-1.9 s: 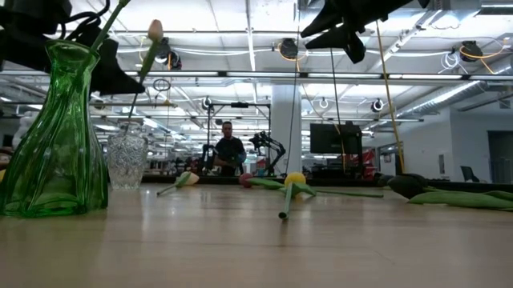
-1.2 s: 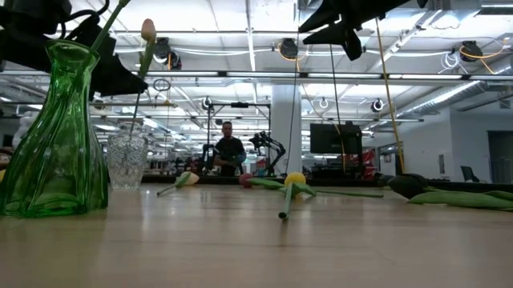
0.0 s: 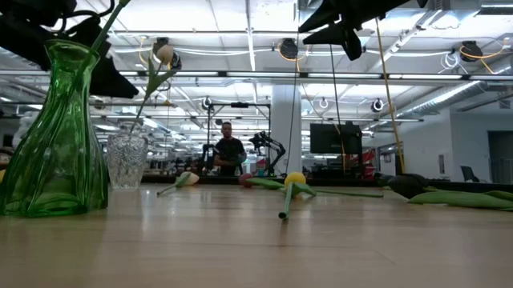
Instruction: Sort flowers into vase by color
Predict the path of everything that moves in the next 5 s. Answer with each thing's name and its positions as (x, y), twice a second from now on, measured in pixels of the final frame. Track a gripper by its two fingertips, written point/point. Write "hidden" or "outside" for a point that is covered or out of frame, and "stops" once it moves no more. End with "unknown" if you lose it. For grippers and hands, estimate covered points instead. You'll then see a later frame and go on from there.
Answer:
dark long-stemmed flower: (415, 186) (415, 186) (415, 186) (415, 186) (413, 186) (411, 186) (407, 181) (388, 146) (318, 64) (275, 33) (251, 24)
robot's left gripper: (132, 96)/(137, 93) (141, 57)/(144, 50) (147, 47)/(148, 37) (151, 53)/(152, 44) (151, 56)/(153, 47) (151, 56)/(153, 47) (151, 56)/(153, 47) (152, 54)/(153, 45) (169, 29)/(169, 17) (203, 8)/outside outside
robot's right gripper: (298, 31)/(302, 41) (316, 66)/(321, 73) (342, 100)/(348, 103) (385, 148)/(393, 148) (399, 174)/(419, 169) (412, 197)/(430, 192) (411, 197)/(412, 197) (373, 140)/(373, 140) (312, 39)/(312, 39) outside outside

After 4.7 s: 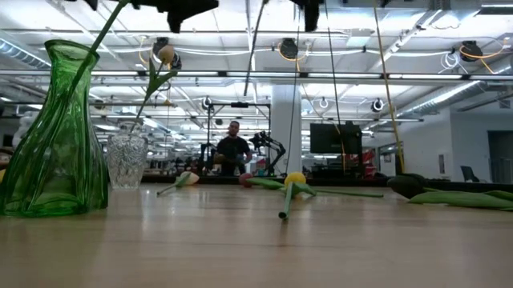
dark long-stemmed flower: (257, 26) (245, 22) (238, 20) (238, 21) (235, 25) (231, 29) (218, 26) (191, 19) (170, 17) (145, 13) hidden
robot's left gripper: (220, 4)/outside outside outside outside outside outside outside outside outside outside outside
robot's right gripper: outside outside outside outside outside outside outside (289, 29)/(295, 39) (310, 64)/(314, 73) (365, 29)/(365, 39) (381, 12)/(379, 23)

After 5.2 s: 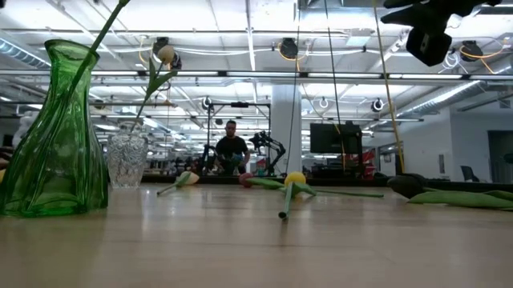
dark long-stemmed flower: hidden (87, 3) (85, 12) (82, 21) (80, 28) (82, 31) (92, 37) (98, 38) stops
robot's left gripper: outside outside outside outside outside outside outside outside outside (39, 97)/(50, 87) outside/(2, 116)

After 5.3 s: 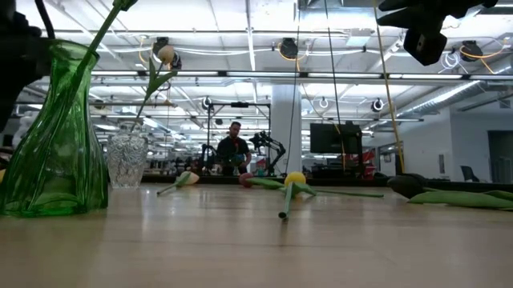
yellow tulip: (2, 176) (2, 176) (2, 176) hidden (84, 82) (110, 37) (110, 29) (130, 27) (166, 22) (165, 29) (154, 38)
robot's left gripper: outside outside outside outside (70, 106)/(70, 106) (127, 15)/(127, 15) (118, 4)/(118, 4) outside outside (158, 3)/(158, 3) (156, 26)/(156, 26)
robot's right gripper: (380, 11)/(378, 22) (381, 14)/(379, 25) (381, 15)/(379, 26) (381, 16)/(379, 26) (403, 86)/(404, 91) (392, 121)/(393, 123) (357, 116)/(358, 117) (345, 116)/(346, 118) (336, 109)/(338, 111) stops

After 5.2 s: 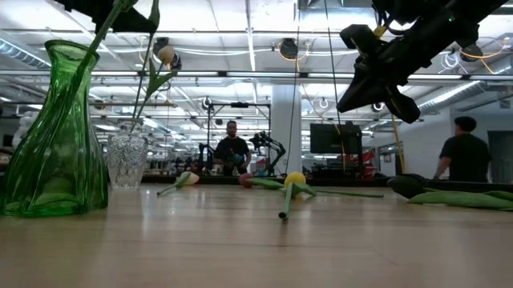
yellow tulip: (150, 42) (149, 55) (148, 68) (148, 74) (149, 78) stops
dark long-stemmed flower: (463, 197) (463, 197) (463, 197) (463, 197) (463, 197) (463, 197) (463, 197) (463, 197) (463, 197) (462, 197) (418, 160)
robot's left gripper: (156, 32)/(156, 32) (155, 62)/(155, 61) (151, 69)/(152, 68) (144, 76)/(149, 74) (134, 69)/(140, 64) (119, 78)/(126, 68) (116, 81)/(123, 69) (115, 84)/(124, 71) (114, 85)/(124, 71) (115, 86)/(125, 73) (116, 90)/(127, 78)
robot's right gripper: (336, 109)/(337, 110) (336, 109)/(337, 110) (336, 109)/(337, 110) (336, 109)/(337, 110) (336, 109)/(337, 110) (336, 109)/(337, 110) (360, 92)/(360, 92) (421, 110)/(423, 112) (467, 168)/(475, 169) (481, 224)/(481, 214) (464, 220)/(464, 219)

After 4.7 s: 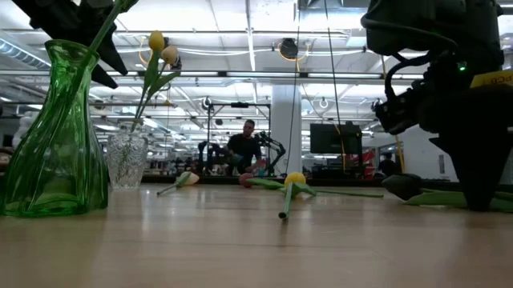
dark long-stemmed flower: (459, 198) (391, 135) hidden hidden hidden hidden hidden (82, 32) (80, 34) (84, 35) (89, 36)
robot's right gripper: (479, 228)/(480, 221) (402, 150)/(402, 150) outside outside outside outside outside outside outside outside outside

